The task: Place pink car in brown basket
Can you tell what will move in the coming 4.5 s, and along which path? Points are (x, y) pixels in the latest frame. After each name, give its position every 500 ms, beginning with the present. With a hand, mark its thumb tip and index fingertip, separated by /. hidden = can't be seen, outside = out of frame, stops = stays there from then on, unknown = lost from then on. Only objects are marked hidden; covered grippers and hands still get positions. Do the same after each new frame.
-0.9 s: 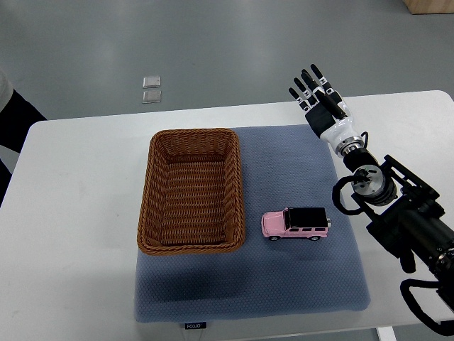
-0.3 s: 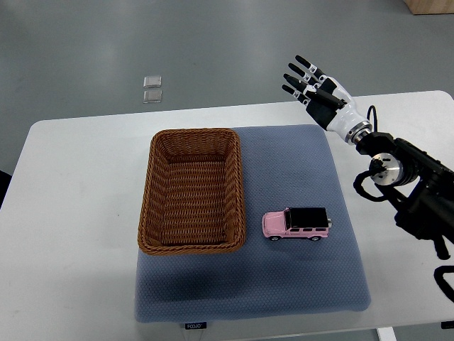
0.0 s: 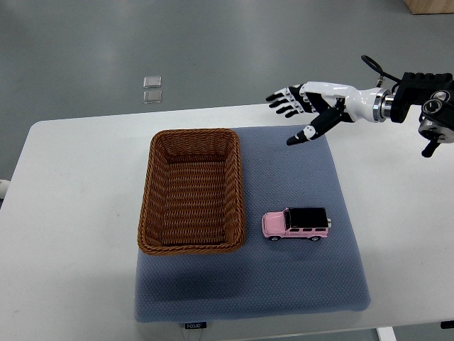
pink toy car with black roof: (296, 224) (296, 224) (296, 224) (296, 224) (298, 226) (296, 176) (239, 148) (199, 172) (192, 184) (192, 185)
black and white robot hand: (288, 143)/(267, 99) (331, 203)/(296, 160) (328, 228)/(298, 185) (311, 241)/(285, 197) (306, 239)/(289, 208) (304, 187)/(290, 158) (247, 158)/(234, 129) (205, 182)/(195, 152) (204, 179)/(188, 140) (246, 89)/(255, 52)

